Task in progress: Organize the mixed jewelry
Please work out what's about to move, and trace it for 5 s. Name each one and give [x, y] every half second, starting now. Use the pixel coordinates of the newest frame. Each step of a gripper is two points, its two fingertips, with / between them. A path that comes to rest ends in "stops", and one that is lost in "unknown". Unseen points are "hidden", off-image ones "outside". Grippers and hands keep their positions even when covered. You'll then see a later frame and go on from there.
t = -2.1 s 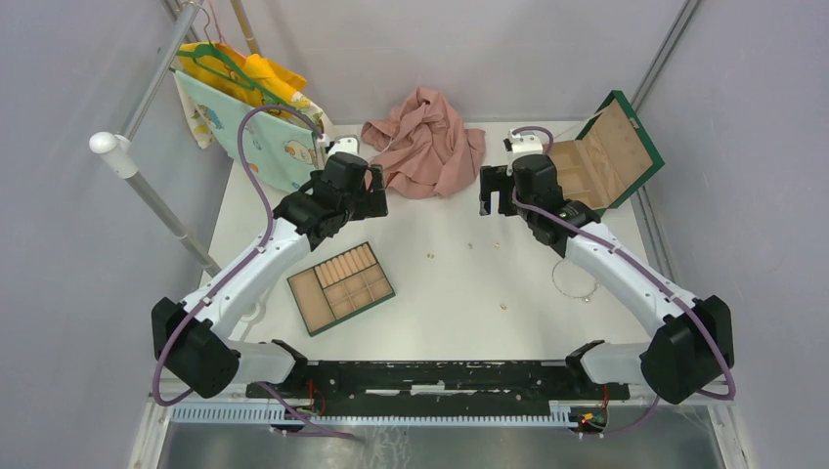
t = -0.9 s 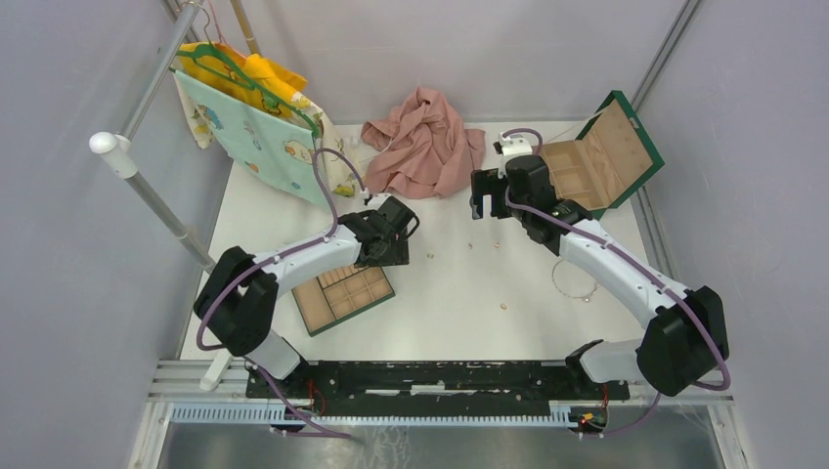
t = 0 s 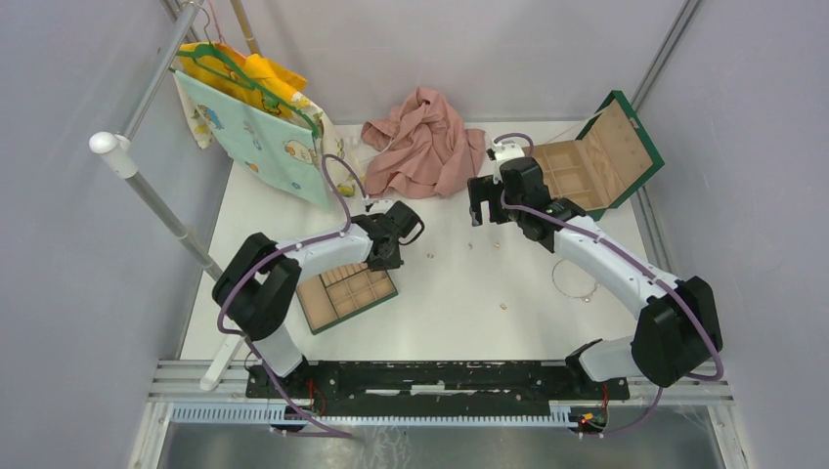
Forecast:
green jewelry tray with tan compartments: [345, 286] [361, 263] [379, 269] stops
robot's left gripper: [382, 265]/[389, 264] [401, 265]/[401, 265] [420, 280]/[420, 280] [415, 268]/[428, 273] [357, 232]/[374, 231] [347, 232]/[367, 229] [347, 232]/[367, 229] [347, 232]/[367, 229] [348, 232]/[368, 229] [348, 233]/[369, 229] [379, 232]/[407, 233]
robot's right gripper: [472, 209]/[506, 201] [472, 212]/[507, 204] [474, 218]/[507, 211] [476, 220]/[510, 213] [485, 243]/[518, 233] [490, 253]/[507, 251] [489, 248]/[501, 247] [495, 244]/[500, 243] [497, 243]/[498, 243] [497, 233]/[497, 233] [495, 224]/[503, 223]

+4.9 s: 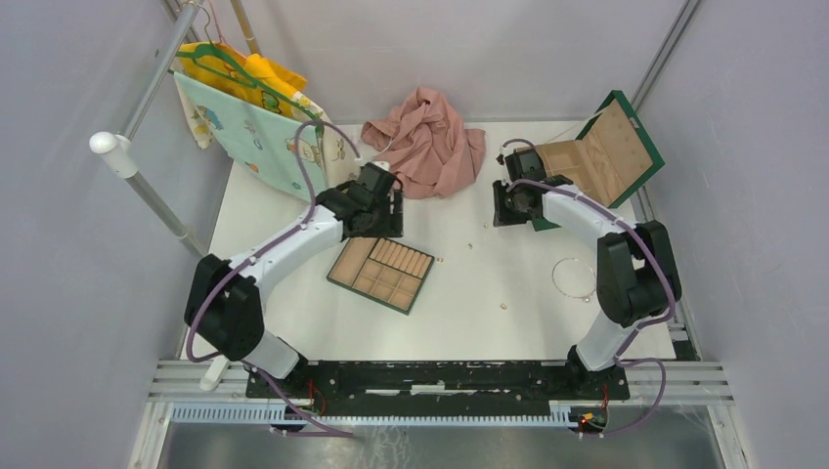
robot's left gripper: [372, 231]/[399, 232] [435, 247]/[455, 257] [441, 252]/[453, 265] [444, 266]/[451, 273] [443, 261]/[454, 270] [444, 262]/[451, 267] [444, 262]/[452, 267] [443, 262]/[451, 266] [445, 263]/[448, 264] [444, 261]/[445, 262] [430, 243]/[432, 243]
robot's right gripper: [495, 223]/[502, 222] [512, 232]/[527, 230] [527, 235]/[543, 234] stops

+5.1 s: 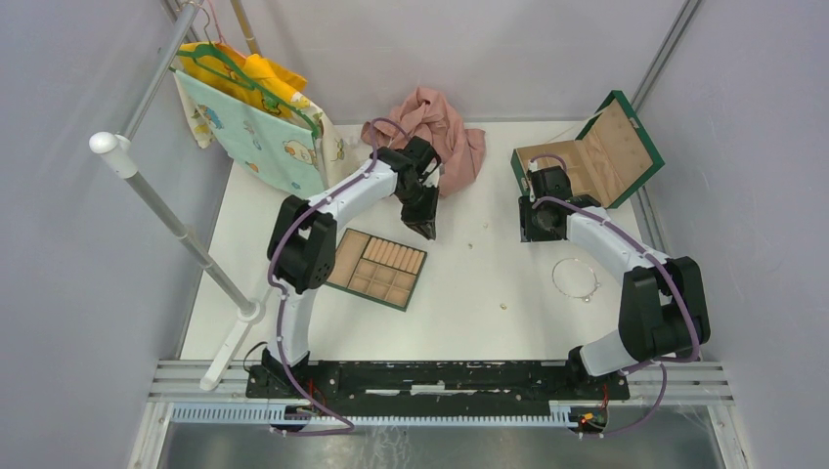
small gold earring: [431, 238] [452, 244] [436, 240] [390, 247] [381, 250] [399, 246] [396, 251] [396, 253] [388, 255] [368, 262] [361, 270]
robot's left gripper: [433, 238]/[434, 238] [451, 243]/[454, 242] [449, 233]/[451, 232] [380, 243]/[383, 243] [371, 247]/[380, 248] [395, 245]/[407, 244] [394, 253]/[401, 251] [397, 252]/[399, 252] [395, 247]/[396, 247] [365, 263]/[366, 263] [366, 259]/[376, 257]

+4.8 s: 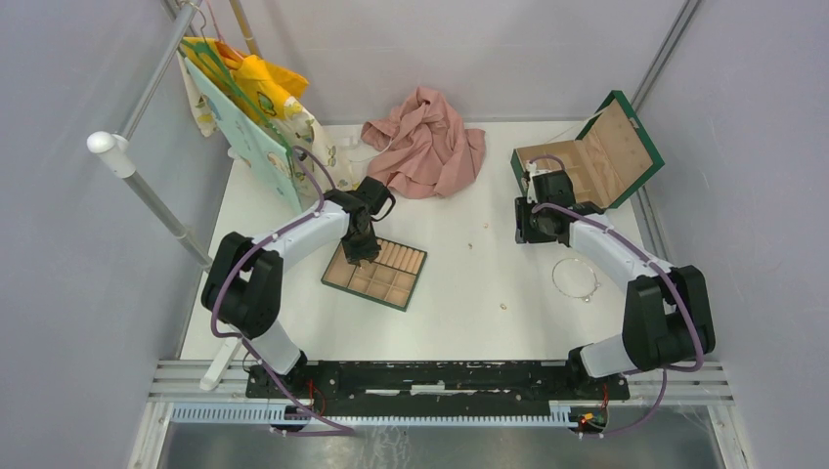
small gold earring: [470, 245] [470, 245] hidden [470, 245] [470, 245] [470, 245] [470, 245] hidden hidden [368, 267] [366, 272]
robot's left gripper: [360, 263]/[369, 260] [432, 233]/[444, 234] [455, 241]/[467, 245] [466, 238]/[479, 242] [465, 244]/[469, 246] [463, 243]/[469, 245] [466, 245]/[468, 246] [462, 244]/[462, 244] [407, 255]/[407, 255] [370, 264]/[370, 264] [367, 261]/[376, 262]
robot's right gripper: [517, 237]/[531, 236] [528, 230]/[542, 230] [538, 239]/[554, 238] [539, 241]/[555, 241] [538, 242]/[554, 241] [536, 243]/[551, 242] [534, 243]/[549, 242] [533, 243]/[548, 243] [529, 242]/[544, 242] [526, 237]/[541, 237] [526, 236]/[541, 236]

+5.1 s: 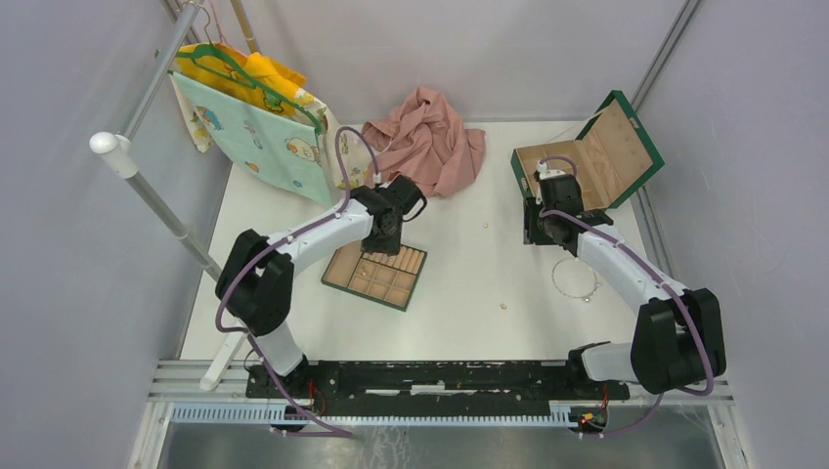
robot's left gripper: [374, 251]/[388, 252] [441, 221]/[465, 226] [471, 228]/[492, 233] [477, 225]/[486, 228] [485, 223]/[490, 225] [487, 224]/[491, 225] [487, 225]/[492, 226] [486, 224]/[491, 226] [484, 225]/[489, 227] [485, 226]/[487, 227] [475, 231]/[476, 232]

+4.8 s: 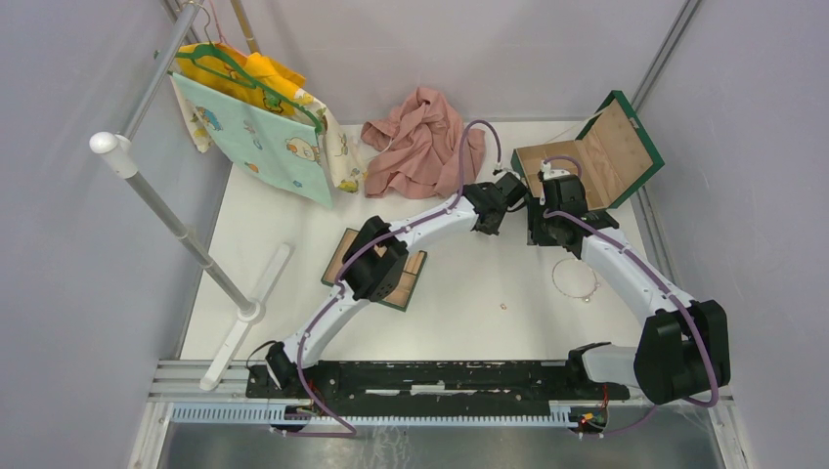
robot's left gripper: [482, 227]/[483, 227] [464, 238]/[465, 239] [433, 238]/[435, 238] [394, 268]/[396, 268] [383, 265]/[395, 268] [442, 265]/[458, 273] [485, 298]/[504, 317] [489, 292]/[504, 306] [494, 295]/[501, 302] [496, 297]/[499, 300] [493, 293]/[494, 295]
robot's right gripper: [530, 236]/[545, 236] [528, 236]/[543, 235] [528, 239]/[543, 239] [527, 238]/[542, 238] [525, 240]/[540, 239] [531, 257]/[546, 257] [553, 261]/[569, 264] [565, 259]/[581, 263] stops

